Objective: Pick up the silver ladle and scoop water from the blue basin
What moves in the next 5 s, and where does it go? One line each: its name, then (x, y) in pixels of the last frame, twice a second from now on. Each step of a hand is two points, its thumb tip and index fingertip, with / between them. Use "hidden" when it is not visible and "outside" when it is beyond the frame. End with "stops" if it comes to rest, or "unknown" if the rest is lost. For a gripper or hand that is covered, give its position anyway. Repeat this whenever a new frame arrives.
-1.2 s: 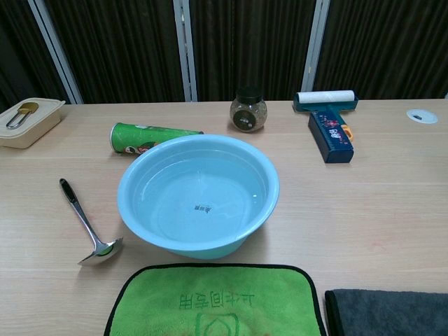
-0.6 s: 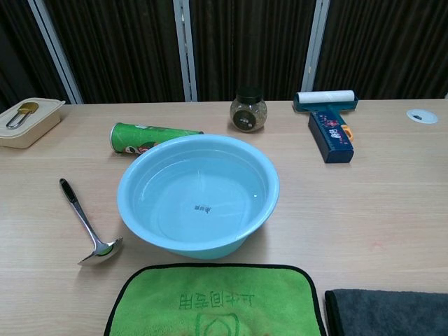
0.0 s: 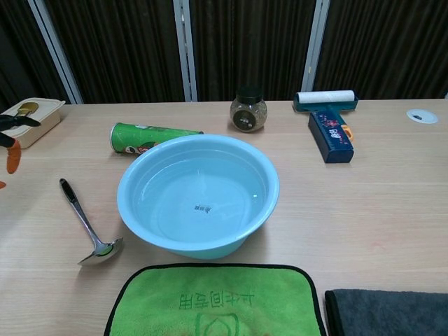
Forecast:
silver ladle with black handle: (90, 228) (90, 228) (90, 228) (91, 228) (95, 229) (94, 228) (93, 229) (93, 229) (94, 236) (86, 267) (81, 273)
left robot hand: (6, 185)/(10, 173) (43, 200)/(49, 190) (64, 209)/(71, 199) (77, 210)/(85, 200) (81, 214)/(87, 205) (75, 209)/(85, 199) (78, 211)/(87, 201) (78, 215)/(82, 207) (68, 224)/(71, 216) (43, 251)/(47, 241) (28, 246)/(34, 235)

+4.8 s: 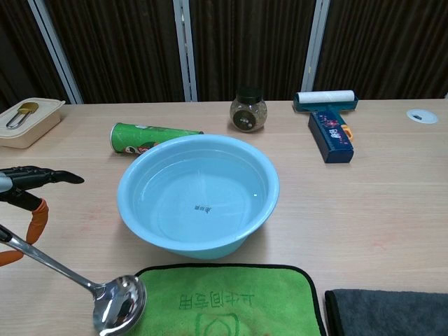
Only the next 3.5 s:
silver ladle with black handle: (76, 279) (90, 265) (117, 210) (129, 169) (144, 161) (160, 167) (179, 177) (189, 181)
left robot hand: (23, 253)/(29, 243) (36, 234)/(42, 223) (66, 186)/(71, 176) (86, 150)/(88, 142) (105, 145)/(107, 136) (124, 150)/(125, 142) (145, 159)/(147, 151) (156, 164)/(157, 155)

